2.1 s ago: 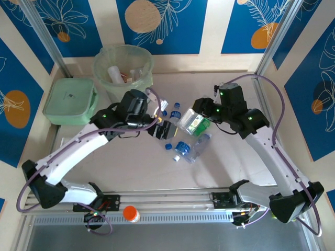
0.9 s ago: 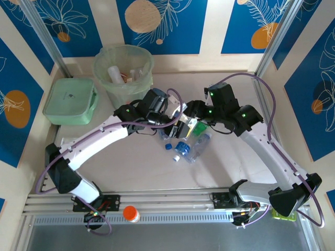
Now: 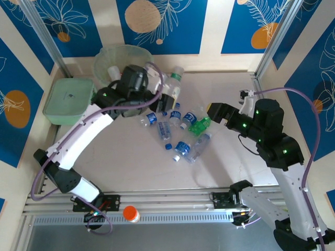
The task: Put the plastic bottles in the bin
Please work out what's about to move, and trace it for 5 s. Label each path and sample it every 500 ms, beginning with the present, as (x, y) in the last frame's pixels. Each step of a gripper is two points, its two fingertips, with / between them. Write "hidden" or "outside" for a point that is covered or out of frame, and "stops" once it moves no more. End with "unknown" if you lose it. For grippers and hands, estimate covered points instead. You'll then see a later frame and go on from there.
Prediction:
clear bottle with white and green label: (170, 91) (132, 51) (127, 65) (128, 71) (127, 75) stops
clear unlabelled bottle: (198, 148) (198, 148) (198, 148) (198, 148) (198, 148) (198, 148) (198, 148) (200, 150) (205, 150) (205, 139) (188, 124)
robot's left gripper: (165, 98)/(173, 102) (130, 59)/(140, 57) (127, 72)/(136, 67) (125, 78)/(139, 70) (117, 71)/(132, 64) (131, 95)/(146, 93) (131, 109)/(147, 109) (133, 108)/(148, 109) (133, 108)/(149, 109) (154, 116)/(167, 120) (175, 129)/(186, 136)
robot's right gripper: (209, 106)/(222, 111) (209, 112)/(222, 119) (208, 117)/(220, 126) (208, 116)/(220, 125) (209, 117)/(221, 126) (203, 120)/(214, 128) (202, 140)/(214, 149) (200, 142)/(210, 151) (205, 144)/(212, 151) (204, 130)/(211, 135) (186, 116)/(191, 119)

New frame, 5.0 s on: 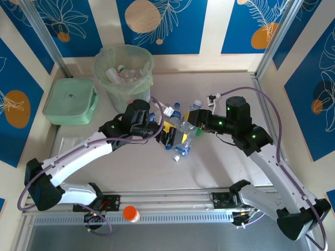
clear unlabelled bottle: (188, 124) (186, 125) (186, 127) (176, 116) (145, 72) (125, 54) (126, 59) (128, 62) (132, 65) (134, 67) (136, 67)
robot's left gripper: (175, 129)/(186, 136) (184, 130)/(191, 137) (186, 132)/(190, 136) (176, 121)/(182, 124) (143, 77)/(152, 78) (122, 57)/(131, 54) (122, 58)/(130, 54) (129, 66)/(137, 60) (129, 72)/(142, 63) (115, 62)/(130, 54) (134, 100)/(150, 100)
robot's right gripper: (186, 116)/(191, 119) (183, 117)/(187, 119) (183, 118)/(187, 120) (185, 118)/(196, 121) (198, 114)/(209, 118) (204, 118)/(217, 124) (205, 122)/(217, 130) (204, 122)/(217, 131) (205, 122)/(217, 131) (204, 123)/(217, 132) (200, 128)/(214, 136)

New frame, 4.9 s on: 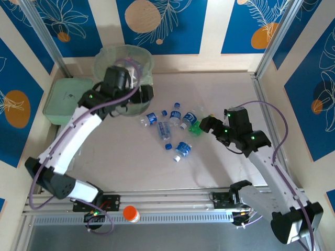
blue-label bottle with white cap: (185, 147) (185, 147) (186, 147) (186, 147) (186, 141) (185, 131) (184, 129) (185, 130) (170, 108) (140, 74) (126, 64)
robot's left gripper: (134, 92)/(150, 91) (127, 109)/(144, 111) (128, 106)/(144, 108) (128, 106)/(145, 108) (146, 113)/(160, 116) (172, 126)/(181, 131) (185, 128)/(189, 133) (187, 129)/(190, 132) (178, 112)/(183, 115) (135, 71)/(144, 68) (117, 57)/(126, 52)
robot's right gripper: (202, 125)/(216, 134) (190, 135)/(205, 144) (186, 136)/(198, 144) (188, 138)/(196, 144) (188, 126)/(196, 131) (186, 117)/(192, 120) (184, 114)/(188, 117) (186, 115)/(191, 118) (195, 112)/(207, 117) (199, 116)/(212, 121) (200, 122)/(214, 128)

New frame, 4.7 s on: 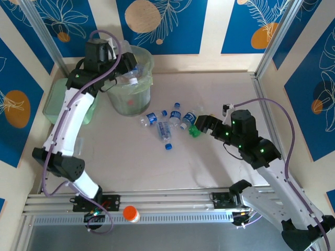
blue-label bottle with white cap: (128, 62) (125, 65) (122, 69) (121, 74) (120, 76) (123, 77) (125, 78) stops
robot's left gripper: (123, 64)/(133, 60) (114, 55)/(122, 49) (115, 67)/(123, 61) (115, 79)/(123, 70) (109, 70)/(120, 60) (109, 77)/(121, 68) (127, 105)/(139, 104) (130, 116)/(142, 119) (133, 117)/(144, 121) (132, 116)/(144, 121) (137, 118)/(151, 123)
robot's right gripper: (198, 120)/(212, 125) (198, 126)/(213, 132) (197, 126)/(212, 132) (197, 126)/(211, 133) (197, 126)/(212, 133) (199, 126)/(214, 132) (197, 127)/(213, 132) (205, 123)/(216, 134) (202, 119)/(211, 130) (204, 120)/(210, 128) (206, 119)/(212, 127)

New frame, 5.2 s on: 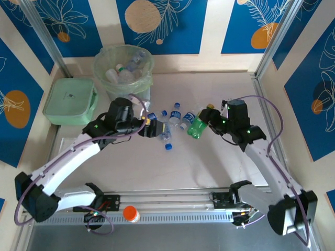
green bottle with yellow cap: (200, 123) (196, 123) (193, 122) (191, 122) (182, 110) (141, 69) (124, 61) (115, 63) (114, 66) (116, 69) (116, 70)
robot's left gripper: (150, 121)/(163, 126) (174, 124)/(185, 129) (186, 127)/(192, 131) (188, 127)/(192, 130) (182, 119)/(187, 123) (134, 73)/(143, 72) (118, 62)/(126, 58) (105, 64)/(115, 62) (110, 71)/(120, 70) (105, 68)/(119, 64) (113, 79)/(128, 76)
robot's right gripper: (201, 116)/(207, 121) (189, 118)/(194, 120) (189, 117)/(193, 119) (189, 116)/(194, 119) (192, 115)/(202, 118) (200, 113)/(212, 115) (198, 115)/(212, 118) (195, 116)/(208, 120) (193, 116)/(206, 121) (195, 113)/(207, 118) (196, 115)/(209, 120)

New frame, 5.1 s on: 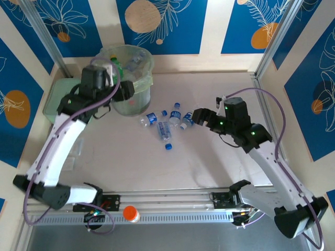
blue-label bottle with white cap: (192, 117) (192, 117) (192, 117) (193, 118) (195, 119) (195, 121) (197, 124) (197, 123) (194, 123) (186, 117) (158, 90)
robot's left gripper: (116, 89)/(130, 86) (114, 115)/(127, 113) (119, 114)/(132, 113) (117, 113)/(131, 113) (123, 113)/(139, 115) (153, 120)/(167, 124) (175, 122)/(188, 127) (188, 122)/(196, 129) (193, 125)/(197, 129) (184, 120)/(189, 123) (145, 74)/(153, 74)
robot's right gripper: (194, 116)/(208, 121) (193, 112)/(208, 120) (194, 108)/(208, 116) (194, 111)/(203, 117) (199, 114)/(206, 120) (196, 109)/(202, 113) (197, 112)/(202, 113) (198, 110)/(202, 111) (195, 110)/(199, 110) (196, 110)/(205, 111) (199, 112)/(210, 113)

